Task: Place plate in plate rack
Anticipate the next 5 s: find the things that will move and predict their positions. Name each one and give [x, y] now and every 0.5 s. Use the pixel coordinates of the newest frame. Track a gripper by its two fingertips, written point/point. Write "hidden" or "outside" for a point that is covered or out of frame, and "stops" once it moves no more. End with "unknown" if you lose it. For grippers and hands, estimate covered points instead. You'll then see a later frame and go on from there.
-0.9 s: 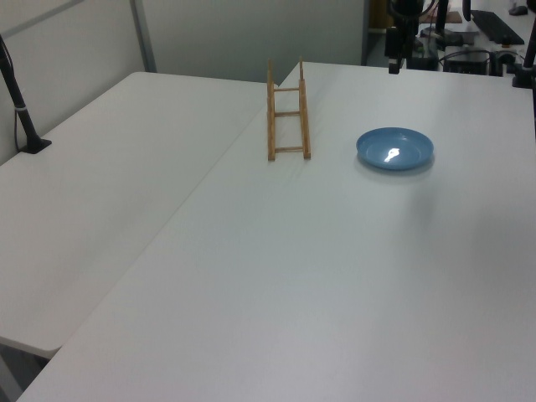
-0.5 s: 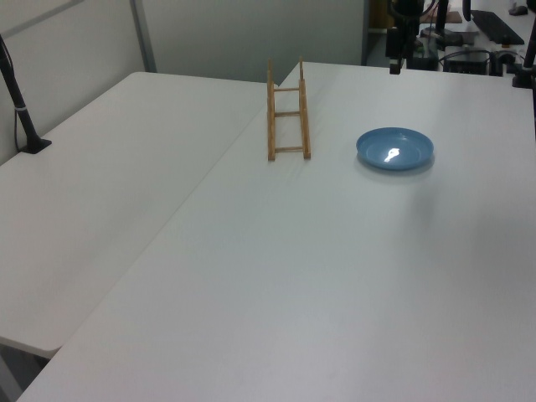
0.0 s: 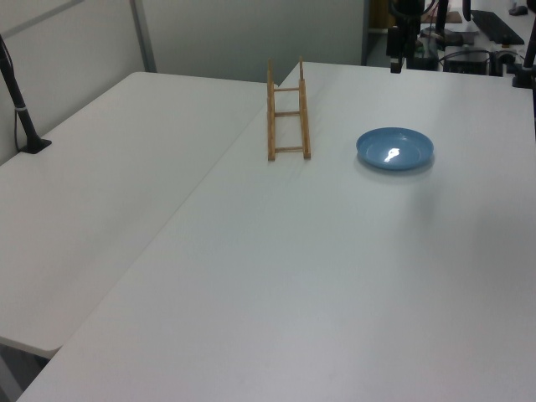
blue plate: [395, 149] [395, 149] [395, 149] [395, 149] [395, 149] [394, 141] [377, 100] [331, 55] [310, 37] [308, 42] [303, 52]
gripper: [408, 58]/[395, 72] [396, 60]/[385, 74] [408, 91]/[405, 102] [401, 122]/[400, 133] [397, 131]/[397, 136] [394, 126]/[394, 127] [379, 75]/[379, 76] [339, 22]/[339, 23] [331, 2]/[330, 3] [325, 11]/[324, 12] [320, 17]/[320, 19]

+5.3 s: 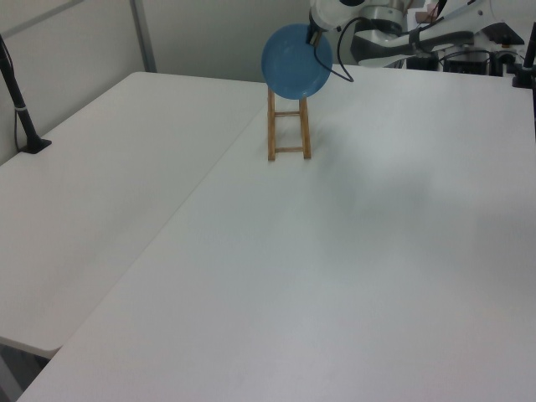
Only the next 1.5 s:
blue plate: [296, 62] [288, 79] [285, 87] [286, 87]
gripper: [312, 27]/[311, 29] [300, 48]/[298, 53] [297, 42]/[286, 64] [310, 78]/[284, 93]

